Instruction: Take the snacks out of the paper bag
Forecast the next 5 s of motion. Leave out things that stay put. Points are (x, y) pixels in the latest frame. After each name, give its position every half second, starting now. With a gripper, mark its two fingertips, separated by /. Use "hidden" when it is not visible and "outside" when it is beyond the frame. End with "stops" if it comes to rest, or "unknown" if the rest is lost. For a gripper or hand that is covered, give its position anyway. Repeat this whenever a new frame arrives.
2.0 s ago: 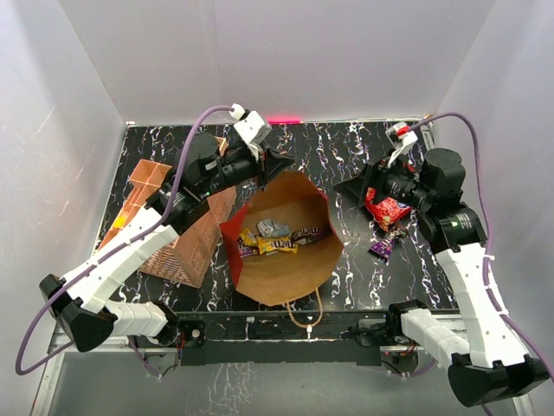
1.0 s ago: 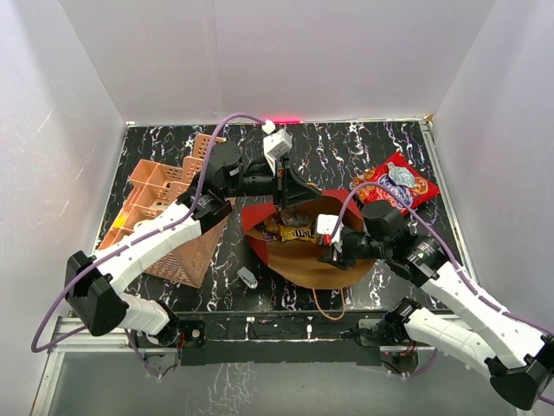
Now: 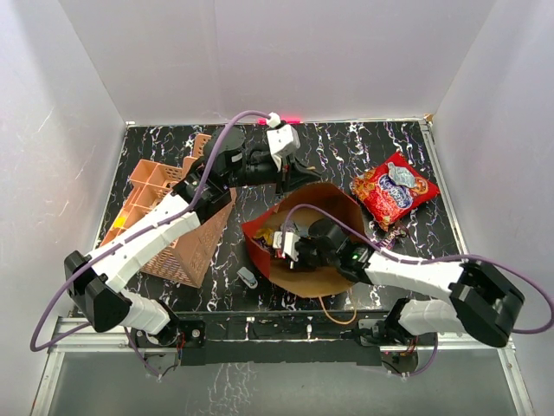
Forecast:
red and brown paper bag: (306, 241) (303, 243) (296, 236) (292, 232) (291, 232) (290, 228) (286, 231) (284, 233) (290, 224) (300, 212) (310, 217)
yellow M&M's packet: hidden hidden hidden hidden hidden hidden (307, 216) (348, 191) (380, 192) (407, 212) (415, 237)
purple-brown M&M's packet: hidden hidden hidden hidden hidden hidden (315, 231) (313, 240) (316, 224) (321, 200) (322, 208)
yellow M&M's packet: (267, 237) (278, 224) hidden hidden hidden (265, 211) (265, 215) (262, 218) (266, 216) (272, 213) (279, 218)
silver snack packet: (293, 229) hidden hidden hidden hidden hidden (287, 230) (287, 239) (292, 230) (300, 216) (302, 223)
brown M&M's packet: (266, 245) hidden (258, 218) (258, 218) (258, 217) (258, 220) (257, 226) (256, 229) (262, 227) (273, 225) (278, 226)
robot's left gripper: (321, 177)/(321, 177) (323, 182)/(323, 182) (312, 193)/(312, 193) (308, 190)/(308, 190) (308, 185)/(308, 185) (304, 179)/(304, 179) (298, 172)/(298, 172) (297, 171)/(297, 171) (298, 157)/(298, 157) (302, 151)/(302, 151) (309, 193)/(309, 193)
robot's right gripper: (286, 258)/(287, 255) (269, 240)/(270, 237) (264, 224)/(266, 216) (280, 229)/(287, 215) (286, 220)/(290, 215) (281, 225)/(284, 221) (300, 231)/(303, 226) (349, 193)/(354, 190) (362, 187)/(369, 187) (411, 199)/(416, 202) (419, 225)/(423, 229)

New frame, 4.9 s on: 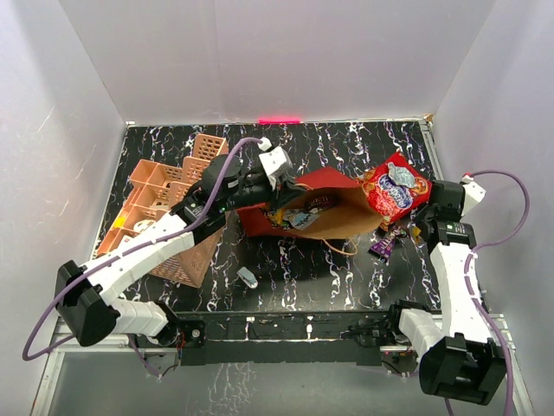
red and brown paper bag: (310, 207) (306, 229) (300, 242) stops
yellow M&M's packet: (417, 232) (410, 243) (405, 250) (405, 251) (404, 252) (405, 252) (407, 250) (409, 248) (409, 248) (409, 248) hidden
purple-brown M&M's packet: (321, 204) (323, 218) (324, 230) (324, 231) (324, 230) (323, 230) (323, 231) hidden hidden hidden hidden
yellow M&M's packet: (278, 216) (278, 222) (276, 226) (276, 227) (276, 226) (276, 226) (276, 226) (277, 226) (278, 226) hidden hidden
silver snack packet: (301, 218) (301, 230) (300, 238) (299, 239) (299, 238) (300, 237) (300, 236) (299, 236) hidden hidden hidden
brown M&M's packet: (281, 222) (274, 230) (270, 235) (269, 235) (269, 234) (270, 234) (270, 233) (270, 232) (269, 232) stops
robot's left gripper: (307, 191)/(307, 191) (316, 199)/(316, 199) (315, 198)/(315, 198) (313, 196)/(313, 196) stops
robot's right gripper: (424, 219)/(428, 223) (405, 240)/(408, 244) (404, 225)/(415, 238) (363, 196)/(388, 197) (343, 241)/(359, 209) (330, 256)/(332, 226) (313, 252)/(312, 231) (303, 259)/(302, 237) (310, 246)/(311, 226) (316, 239)/(319, 219) (315, 234)/(320, 215)

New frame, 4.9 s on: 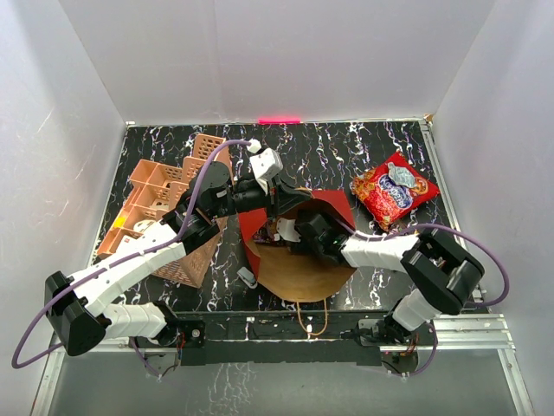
robot's right gripper: (315, 237)/(319, 217) (313, 225)/(315, 219) (308, 228)/(308, 226) (320, 244)/(320, 242) (380, 191)/(382, 191) (396, 209)/(397, 209) (409, 229)/(410, 231) (402, 233)/(406, 239) (404, 210)/(422, 228) (347, 203)/(374, 192) (326, 249)/(336, 212)

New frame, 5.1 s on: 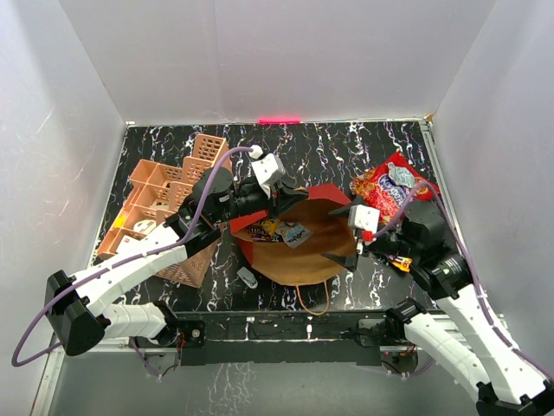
yellow M&M's packet: (268, 226) hidden hidden hidden hidden hidden hidden (284, 249) (337, 222) (369, 181) hidden
robot's right gripper: (321, 253)/(328, 215) (288, 267)/(290, 237) (277, 245)/(281, 226) (266, 240)/(272, 222) (259, 231)/(268, 211) (263, 222)/(265, 217) (266, 230)/(268, 225) (287, 256)/(289, 252) (343, 221)/(347, 218) (364, 194)/(370, 196) (392, 215)/(396, 218)

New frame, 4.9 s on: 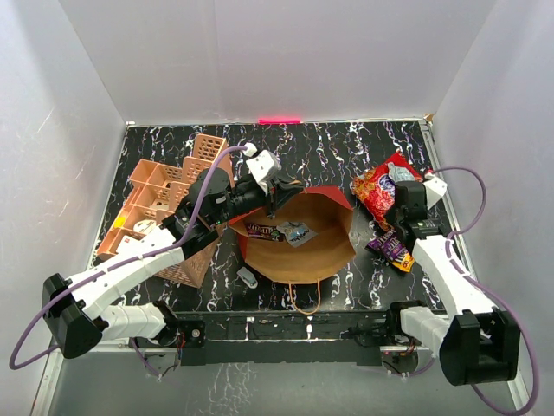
robot's right gripper: (393, 212)/(397, 215) (396, 209)/(400, 212) (401, 208)/(412, 217) (389, 197)/(407, 205) (346, 212)/(360, 201) (326, 237)/(332, 223) (292, 260)/(298, 245) (285, 249)/(293, 231) (301, 255)/(314, 230) (299, 264)/(304, 240) (283, 244)/(295, 223)

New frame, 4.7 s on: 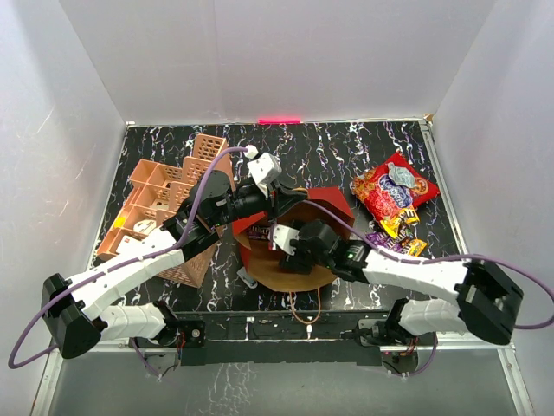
silver snack packet: hidden hidden hidden hidden (293, 242) (300, 236) (323, 222) hidden hidden hidden hidden
robot's left gripper: (307, 194)/(307, 194) (308, 194)/(308, 194) (308, 194)/(308, 194) (307, 193)/(307, 193) (306, 191)/(306, 191) (302, 185)/(302, 185) (298, 180)/(298, 180) (296, 179)/(296, 179) (296, 179)/(296, 179) (297, 180)/(297, 180) (300, 184)/(300, 184)
robot's right gripper: (292, 257)/(299, 235) (281, 239)/(295, 220) (287, 233)/(293, 225) (288, 226)/(289, 225) (287, 243)/(288, 243) (302, 235)/(302, 234) (316, 214)/(316, 213) (370, 183)/(370, 182) (368, 185)/(369, 185) (409, 196)/(409, 196) (404, 185)/(405, 185)

